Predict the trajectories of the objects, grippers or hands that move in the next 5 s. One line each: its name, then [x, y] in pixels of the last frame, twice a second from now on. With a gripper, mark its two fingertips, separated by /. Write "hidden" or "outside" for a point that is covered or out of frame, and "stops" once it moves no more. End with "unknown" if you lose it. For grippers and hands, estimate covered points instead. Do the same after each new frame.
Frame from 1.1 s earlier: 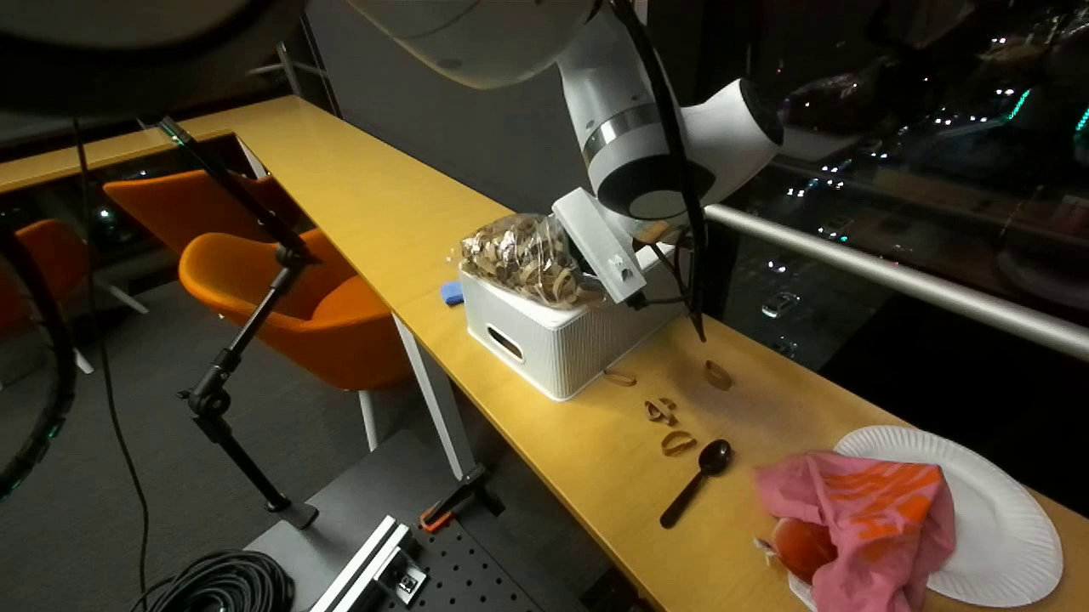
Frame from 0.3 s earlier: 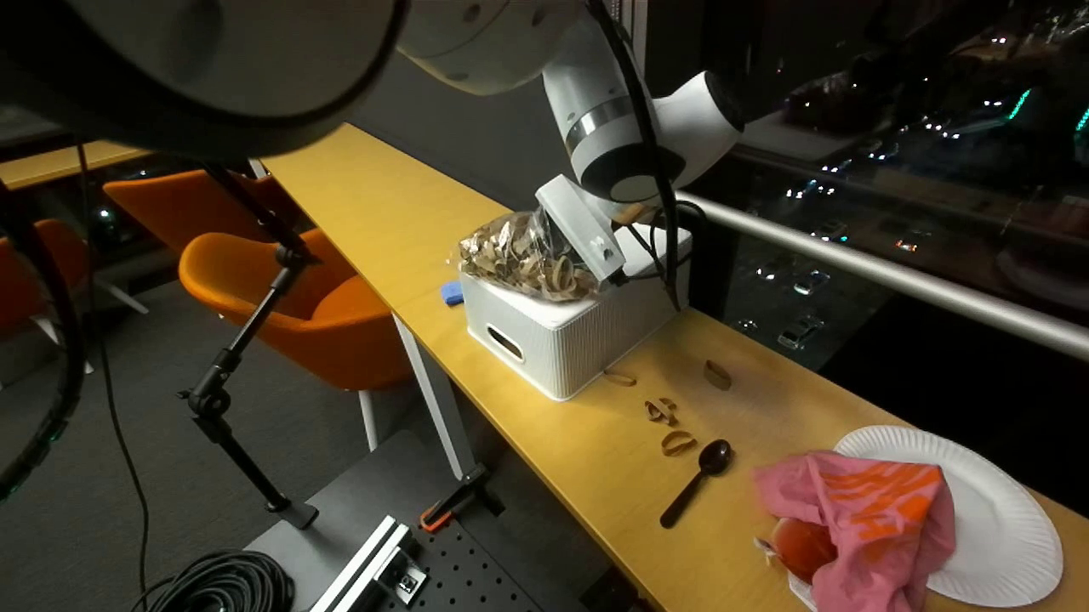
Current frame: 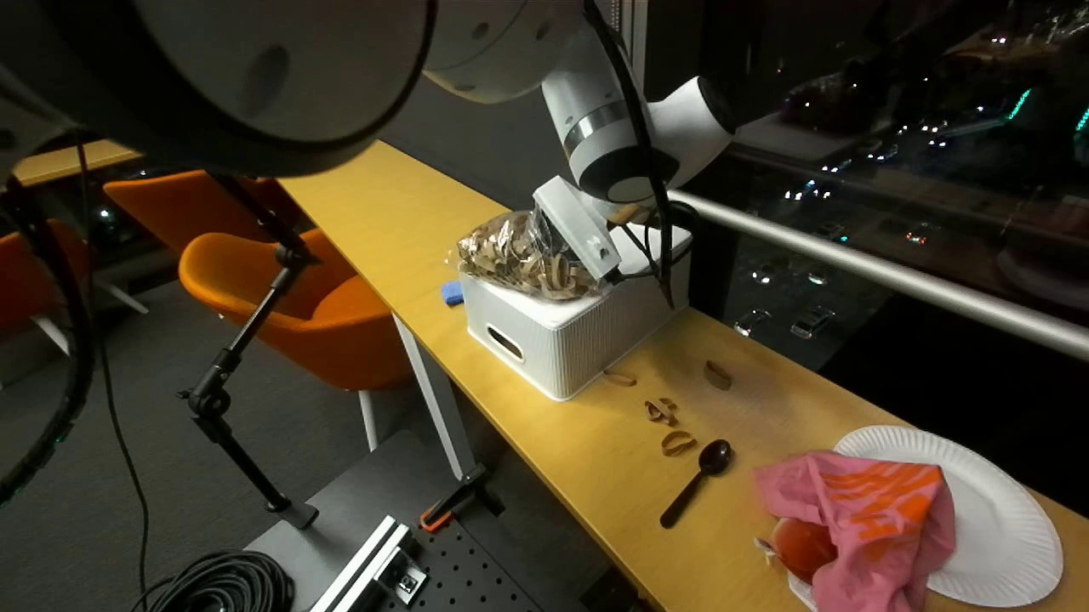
clear plastic bag of rubber bands: [526, 257] [532, 257] [539, 258] [545, 259] stops
small clump of tan rubber bands: [558, 275] [567, 277] [577, 278] [586, 279] [590, 287] [591, 290] [589, 288] stops
gripper: [548, 263]/[537, 249] [543, 259]/[541, 257] [570, 275]/[568, 273] [608, 277]/[607, 275] [615, 288]/[614, 286] [577, 273]/[575, 271] [580, 275]/[568, 259] [575, 266]/[574, 264] [580, 275]/[577, 270] [580, 282]/[557, 252] [571, 281]/[557, 263]

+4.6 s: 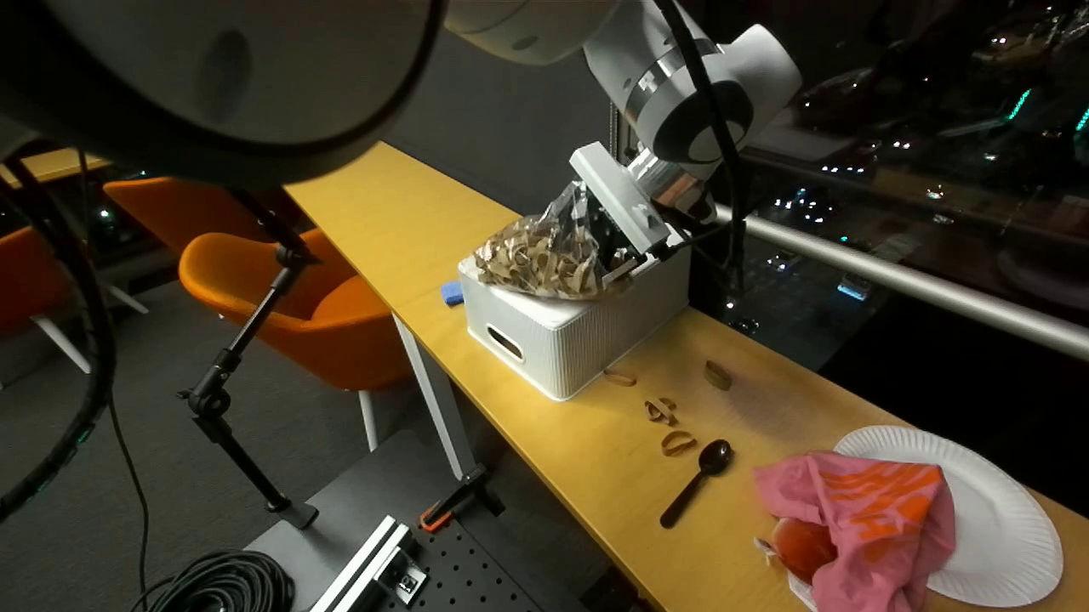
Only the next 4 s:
clear plastic bag of rubber bands: [548, 253] [549, 261] [552, 266] [556, 270] [560, 275] stops
small clump of tan rubber bands: [578, 277] [585, 287] [594, 295] [605, 301] [618, 311] [634, 324] [643, 343] [654, 365] [630, 457]
gripper: [580, 284]/[554, 250] [571, 281]/[561, 268] [593, 292]/[592, 290] [608, 305]/[606, 303] [624, 312]/[621, 311] [639, 322]/[637, 321] [646, 346]/[643, 344] [659, 366]/[655, 364] [680, 380]/[651, 359]

